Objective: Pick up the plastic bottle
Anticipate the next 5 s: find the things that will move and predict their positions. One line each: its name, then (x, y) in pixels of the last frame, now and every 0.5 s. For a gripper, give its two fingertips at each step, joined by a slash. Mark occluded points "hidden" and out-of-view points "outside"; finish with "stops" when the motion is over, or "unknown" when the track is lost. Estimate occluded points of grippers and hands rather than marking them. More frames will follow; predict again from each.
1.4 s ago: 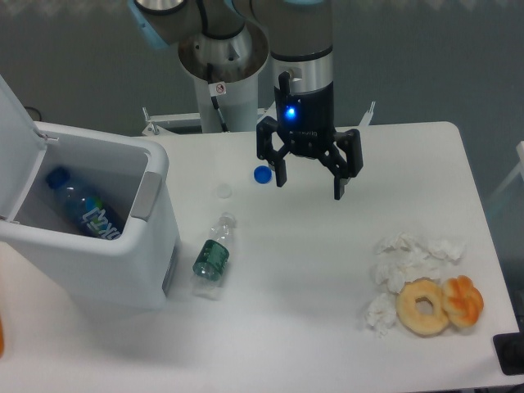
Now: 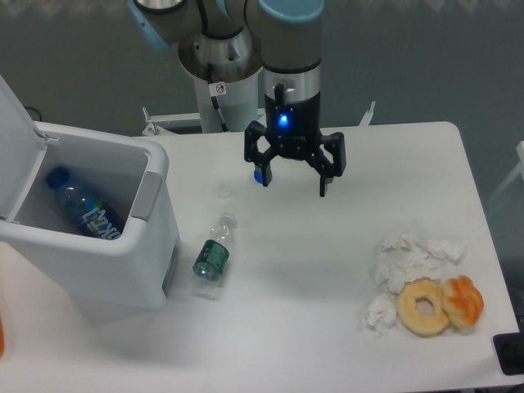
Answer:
gripper: (323, 191)/(271, 183) (298, 199)/(251, 187) (278, 206)/(234, 192) (266, 229)/(223, 213) (269, 237)/(228, 219) (262, 245)/(221, 226) (262, 250)/(222, 232) (261, 259)/(221, 241) (254, 262)/(214, 243) (249, 263)/(210, 244) (243, 273)/(204, 253)

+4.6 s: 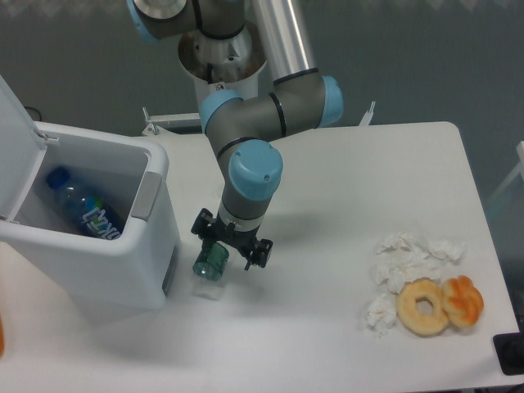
clear plastic bottle with green label: (214, 256) (214, 256) (214, 256) (214, 256) (214, 256) (217, 257) (221, 257) (240, 257) (258, 257) (281, 255) (316, 246)
gripper: (249, 264)/(210, 244) (240, 276)/(201, 256) (237, 279)/(198, 258) (236, 280)/(197, 260) (234, 283)/(195, 263) (228, 284)/(199, 270) (226, 283)/(200, 270) (230, 284)/(205, 272) (256, 295)/(230, 282) (287, 284)/(259, 270) (325, 275)/(297, 261)

